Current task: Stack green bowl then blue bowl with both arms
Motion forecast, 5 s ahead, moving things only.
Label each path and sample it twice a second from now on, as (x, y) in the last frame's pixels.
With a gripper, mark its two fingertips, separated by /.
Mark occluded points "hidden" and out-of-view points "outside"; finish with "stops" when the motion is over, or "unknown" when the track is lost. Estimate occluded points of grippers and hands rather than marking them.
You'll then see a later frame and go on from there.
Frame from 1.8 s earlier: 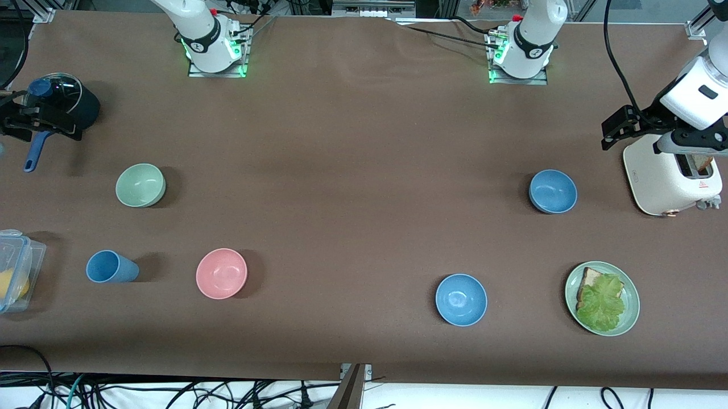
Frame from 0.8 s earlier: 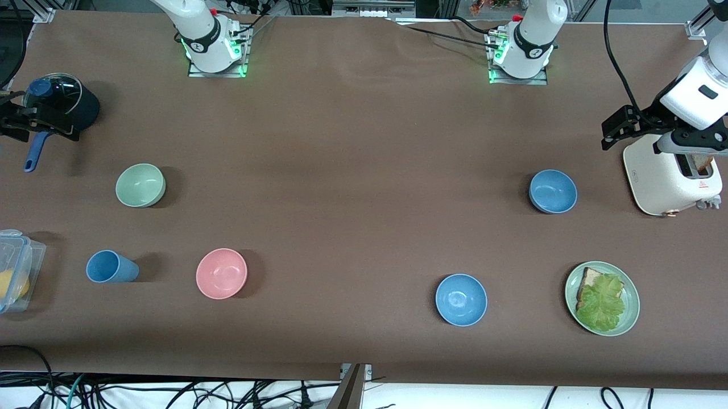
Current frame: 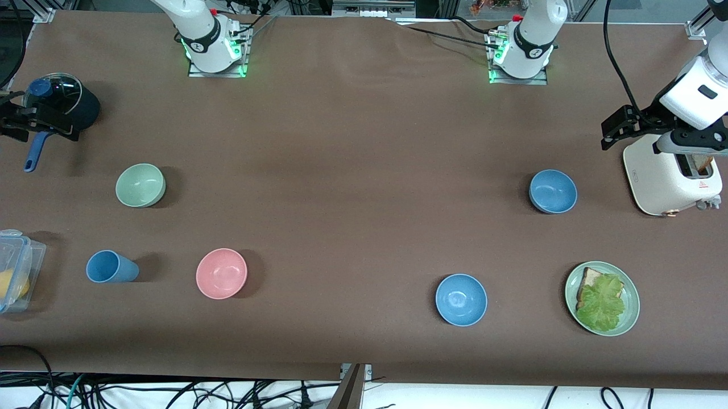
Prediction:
robot's right gripper: (29, 137)/(75, 137) (29, 137)/(75, 137) (29, 137)/(75, 137) (28, 137)/(75, 137) (28, 137)/(75, 137) (31, 143)/(78, 143) (56, 169)/(98, 171) (63, 179)/(100, 184) (90, 180)/(123, 183) (93, 182)/(125, 185) (102, 183)/(132, 185)

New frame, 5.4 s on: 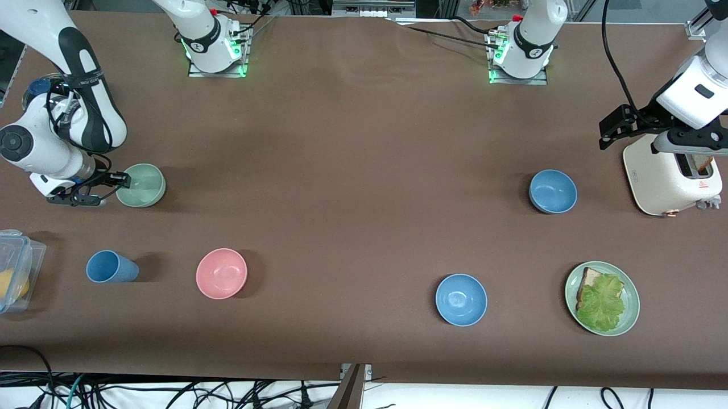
green bowl: (140, 185) (140, 184) (145, 187) (195, 186) (274, 183) (327, 185) (368, 190) (376, 183) stops
robot's right gripper: (111, 184)/(127, 185) (118, 184)/(120, 184) (116, 187)/(118, 187) (159, 189)/(160, 189) (253, 181)/(255, 181) (316, 184)/(317, 184) (344, 186)/(346, 187) (354, 179)/(355, 179) (356, 180)/(360, 180) (333, 187)/(358, 189) (203, 210)/(241, 208)

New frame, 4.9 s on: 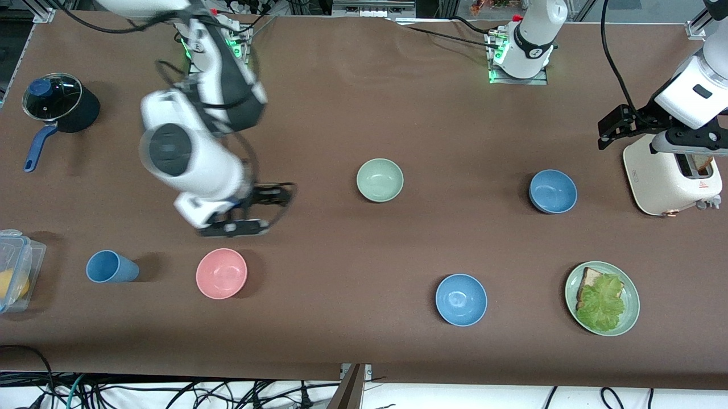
blue bowl: (553, 191) (553, 191) (553, 191) (553, 191) (553, 191) (553, 191) (552, 191) (549, 192) (552, 194) (506, 197) (430, 190)
robot's left gripper: (602, 145)/(648, 149) (594, 153)/(639, 157) (605, 166)/(646, 172) (599, 187)/(635, 197) (572, 199)/(602, 210) (554, 196)/(581, 210) (558, 200)/(571, 208) (566, 205)/(568, 206) (573, 206)/(574, 207) (528, 211)/(530, 212) (444, 196)/(445, 196)
robot's right gripper: (245, 205)/(282, 203) (145, 213)/(185, 210) (81, 197)/(123, 198) (31, 175)/(76, 177) (3, 153)/(51, 156) (0, 149)/(49, 146) stops

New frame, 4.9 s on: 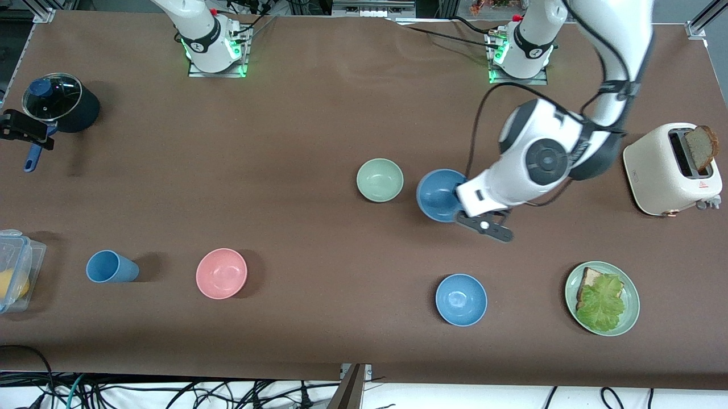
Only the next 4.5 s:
blue bowl: (444, 195) (395, 178) (379, 179) stops
robot's left gripper: (465, 204)/(467, 204) (418, 184)/(420, 184) (399, 184)/(401, 185) (401, 181)/(402, 182) (400, 181)/(401, 181) (398, 180)/(403, 182) (390, 176)/(416, 183) (451, 175)/(487, 178) (557, 176)/(597, 175) (609, 165)/(650, 165)

